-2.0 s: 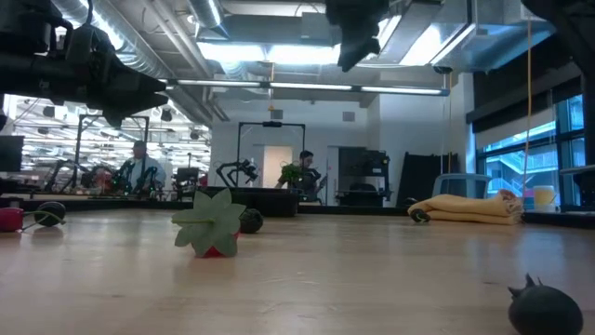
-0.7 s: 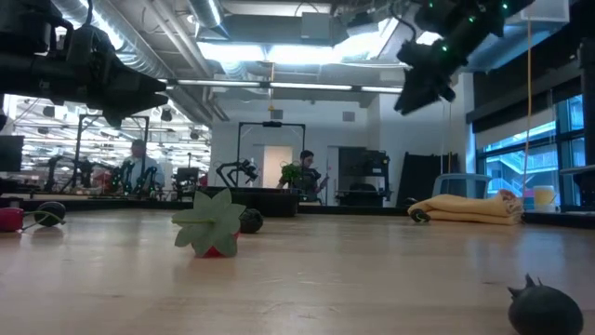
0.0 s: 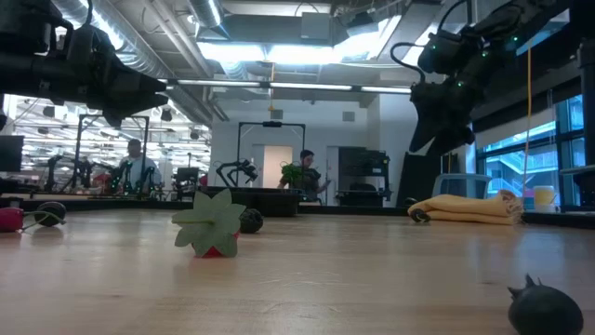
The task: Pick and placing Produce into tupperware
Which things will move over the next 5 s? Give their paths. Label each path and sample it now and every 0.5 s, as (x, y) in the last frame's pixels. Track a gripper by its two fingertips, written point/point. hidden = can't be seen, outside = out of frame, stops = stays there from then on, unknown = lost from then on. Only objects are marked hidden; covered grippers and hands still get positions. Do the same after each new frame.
dark berry: (417, 215) (417, 215) (417, 215) (417, 215) (410, 205) (371, 153) (332, 101) (296, 98) (261, 109) (238, 137) (233, 167)
robot's right gripper: (410, 152)/(423, 163) (407, 172)/(418, 178) (413, 210)/(426, 211) (409, 225)/(422, 225) (412, 225)/(420, 225) (395, 202)/(401, 203) (326, 111)/(332, 115) (294, 81)/(299, 86) (263, 110)/(268, 116) (231, 137)/(237, 143) (228, 173)/(234, 177)

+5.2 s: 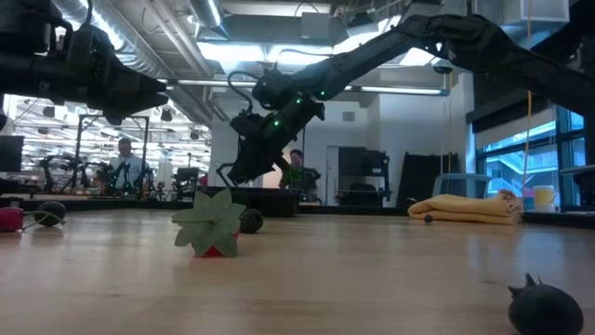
robot's right gripper: (230, 178)/(236, 181) (230, 178)/(236, 181) (229, 176)/(237, 181) (241, 161)/(248, 167) (286, 131)/(289, 140) (337, 126)/(336, 134) (391, 164)/(397, 168) (402, 178)/(417, 182) (415, 213)/(430, 214) (423, 228)/(434, 227) (426, 228)/(430, 228)

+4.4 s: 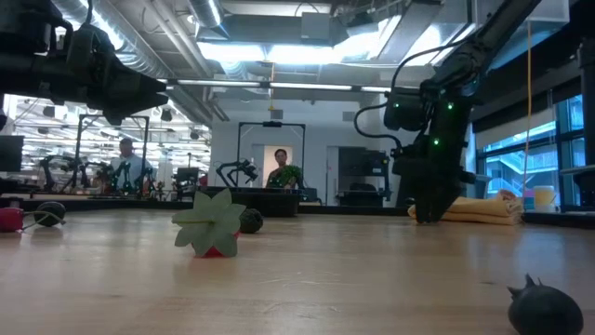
small dark blueberry: (428, 219) (426, 219) (396, 193) (328, 138) (271, 110) (250, 152) (245, 167) hidden hidden hidden hidden
robot's right gripper: (422, 228)/(434, 226) (426, 228)/(431, 228) (397, 206)/(400, 206) (313, 101)/(315, 103) (265, 113)/(267, 114) (244, 154)/(247, 156) (245, 167)/(247, 169) (244, 167)/(247, 168) (243, 166)/(248, 169) (242, 165)/(250, 170) (265, 90)/(263, 102)

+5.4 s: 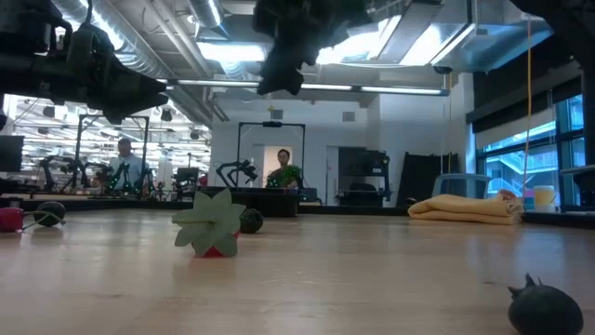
dark blueberry with crown: (545, 310) (545, 310) (545, 310) (545, 310) (545, 310) (545, 310) hidden hidden hidden (247, 103) (242, 129)
robot's right gripper: (263, 75)/(259, 92) (236, 107)/(242, 125) (280, 92)/(290, 120) (426, 40)/(382, 90) (567, 241)/(457, 237) outside outside outside (314, 171)/(312, 172) (240, 100)/(244, 102) (239, 135)/(243, 136)

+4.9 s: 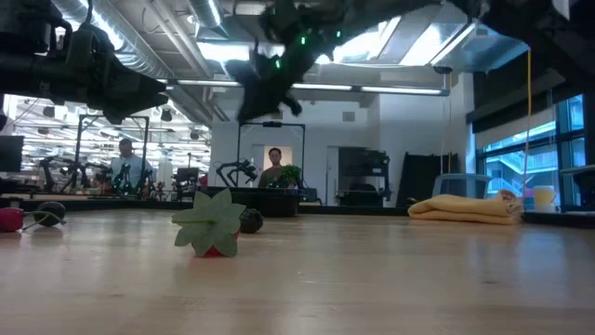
dark blueberry with crown: (242, 117) (242, 177) (239, 177) hidden hidden hidden hidden hidden hidden hidden hidden
robot's left gripper: (167, 100)/(165, 90) (167, 100)/(165, 90) (167, 100)/(165, 90) (167, 100)/(165, 90) (167, 101)/(165, 86) (167, 78)/(161, 61) (164, 52)/(157, 38) (146, 102)/(137, 89) (118, 115)/(88, 103) (116, 110)/(92, 92) (113, 116)/(88, 101)
robot's right gripper: (237, 119)/(241, 121) (237, 177)/(240, 178) (235, 180)/(239, 181) (233, 180)/(240, 181) (245, 122)/(252, 127) (311, 34)/(314, 45) (408, 19)/(405, 33) (413, 11)/(409, 24) (407, 35)/(404, 46) (400, 55)/(398, 64) (399, 56)/(396, 65)

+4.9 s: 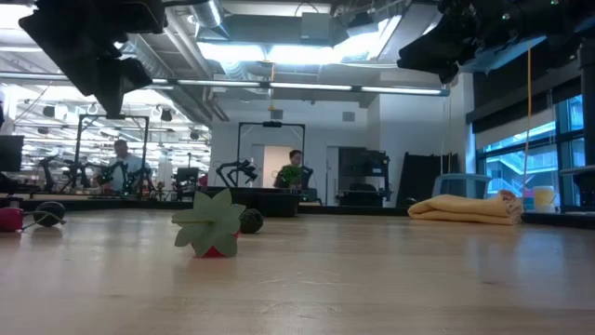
dark cherry with stem: (49, 214) (49, 214) (50, 214) (53, 213) (57, 213) (53, 211) (145, 173) (240, 143) (249, 174) (245, 186) hidden
robot's left gripper: (113, 113)/(89, 96) (100, 148)/(71, 140) (84, 183)/(53, 180) (73, 208)/(40, 208) (73, 223)/(39, 224) (66, 221)/(45, 221) (157, 175)/(148, 172) (250, 139)/(254, 139) (244, 182)/(249, 183) (244, 190)/(250, 191) (247, 179)/(253, 180)

